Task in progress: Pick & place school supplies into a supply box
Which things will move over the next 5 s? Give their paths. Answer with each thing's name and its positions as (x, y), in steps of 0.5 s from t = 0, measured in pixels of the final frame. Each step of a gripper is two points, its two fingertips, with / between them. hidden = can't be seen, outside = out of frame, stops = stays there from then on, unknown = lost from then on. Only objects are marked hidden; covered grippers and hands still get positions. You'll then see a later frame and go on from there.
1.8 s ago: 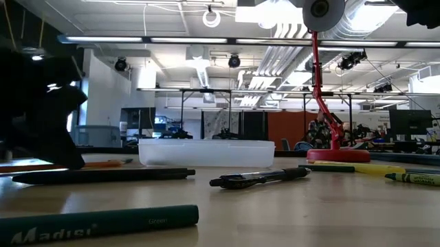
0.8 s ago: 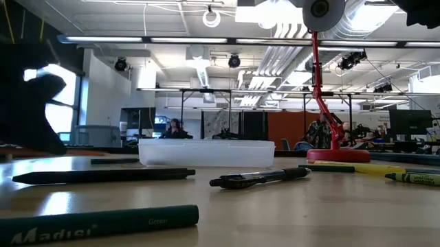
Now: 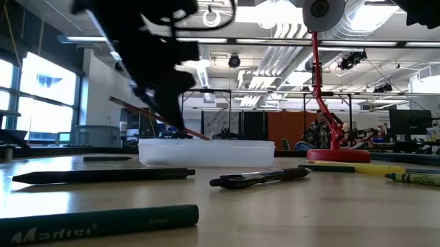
dark crayon: (107, 158) (104, 158) (103, 158) (103, 158) (103, 158) (103, 158) (103, 158) (103, 158) (103, 158) (105, 158) (117, 152)
robot's left gripper: (181, 125)/(182, 126) (213, 131)/(217, 132) (150, 100)/(153, 102) (100, 127)/(103, 130) (106, 121)/(108, 122) (115, 108)/(117, 106) (104, 144)/(107, 143) (104, 147)/(108, 146) (100, 154)/(103, 152) (105, 162)/(108, 162) (118, 156)/(119, 156)

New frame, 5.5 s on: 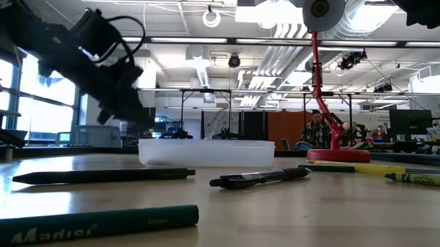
pencil with pink eraser: (371, 166) (371, 166) (371, 166) (371, 166) (371, 166) (371, 166) (371, 166) (371, 166) (358, 165) (322, 156) (271, 143)
robot's left gripper: (153, 124)/(154, 123) (185, 120)/(186, 119) (200, 144)/(203, 142) (212, 127)/(216, 126) (215, 64)/(217, 62) (188, 22)/(190, 20) (184, 24)/(187, 23) (183, 23)/(186, 23) (183, 23)/(186, 23) (160, 32)/(162, 33) (150, 27)/(153, 28)
robot's right gripper: outside outside outside outside outside (294, 49)/(294, 51) (324, 120)/(329, 120) (320, 161)/(325, 159) (321, 173)/(322, 172) (309, 141)/(309, 141) (247, 50)/(247, 50)

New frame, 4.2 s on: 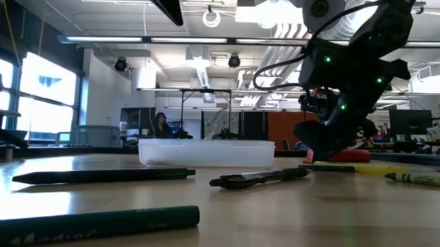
pencil with pink eraser: (352, 164) (301, 151) (251, 138) (210, 127) hidden hidden hidden hidden hidden hidden hidden
dark green crayon: (327, 168) (327, 168) (327, 168) (327, 168) (327, 168) (327, 168) (327, 168) (327, 168) (284, 126) (253, 143) (235, 156)
robot's left gripper: (181, 25)/(183, 25) (147, 32)/(150, 33) (154, 26)/(157, 27) (144, 21)/(147, 21) (143, 11)/(146, 10) (144, 12)/(146, 12) (144, 12)/(147, 11) (144, 12)/(146, 11) (133, 29)/(135, 28) (136, 54)/(138, 53) (139, 54)/(141, 53)
robot's right gripper: (321, 172)/(322, 171) (290, 98)/(290, 98) (215, 63)/(215, 63) (182, 125)/(182, 125) (188, 120)/(192, 119) (273, 111)/(271, 108) (339, 169)/(331, 163) (332, 175)/(329, 173) (277, 123)/(277, 123) (216, 124)/(216, 124) (236, 141)/(237, 140)

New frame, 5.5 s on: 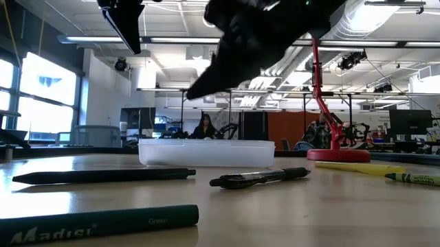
yellow highlighter: (360, 168) (360, 168) (360, 168) (360, 168) (360, 168) (322, 132) (258, 89) (231, 118) (205, 146) (189, 163) (189, 163)
black gel pen with clip: (260, 178) (260, 178) (260, 178) (260, 178) (260, 178) (260, 178) (260, 178) (260, 178) (260, 178) (256, 177) (248, 174)
robot's right gripper: (191, 93)/(190, 95) (311, 125)/(303, 123) (331, 124)/(332, 122) (332, 147)/(335, 144) (337, 182)/(341, 178) (321, 136)/(321, 136) (218, 89)/(218, 89) (208, 127)/(210, 127) (243, 101)/(233, 104) (284, 171)/(271, 166) (275, 183)/(272, 181)

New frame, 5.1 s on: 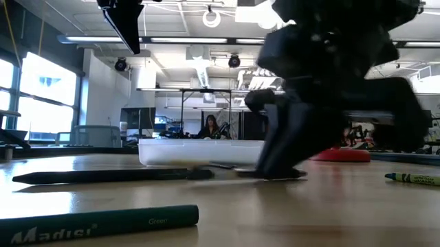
matte black pen: (104, 176) (104, 176) (104, 176) (104, 176) (104, 176) (104, 176) (105, 176) (125, 114) hidden hidden hidden
robot's right gripper: (262, 172)/(261, 172) (200, 100)/(200, 100) (226, 140)/(226, 139) (213, 133)/(213, 130) (172, 86)/(170, 86) (164, 153)/(161, 148) (174, 193)/(170, 187) (163, 106)/(162, 106) (225, 119)/(225, 118) (239, 140)/(239, 138) (218, 90)/(212, 92)

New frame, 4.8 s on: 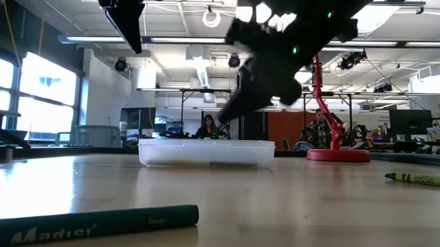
green crayon with yellow-green wrapper: (417, 179) (417, 179) (417, 179) (417, 179) (387, 165) (314, 131) (255, 103) hidden hidden hidden hidden
robot's left gripper: (140, 53)/(141, 52) (139, 50)/(139, 47) (141, 46)/(141, 41) (142, 46)/(142, 41) (142, 46)/(142, 41) (142, 46)/(142, 41) (145, 47)/(145, 42) stops
robot's right gripper: (221, 120)/(221, 117) (240, 79)/(230, 82) (366, 108)/(357, 113) outside/(435, 156) (438, 174)/(434, 173) (395, 186)/(394, 186) (227, 96)/(227, 96) (229, 132)/(229, 132) (226, 124)/(227, 125) (397, 116)/(393, 118) outside

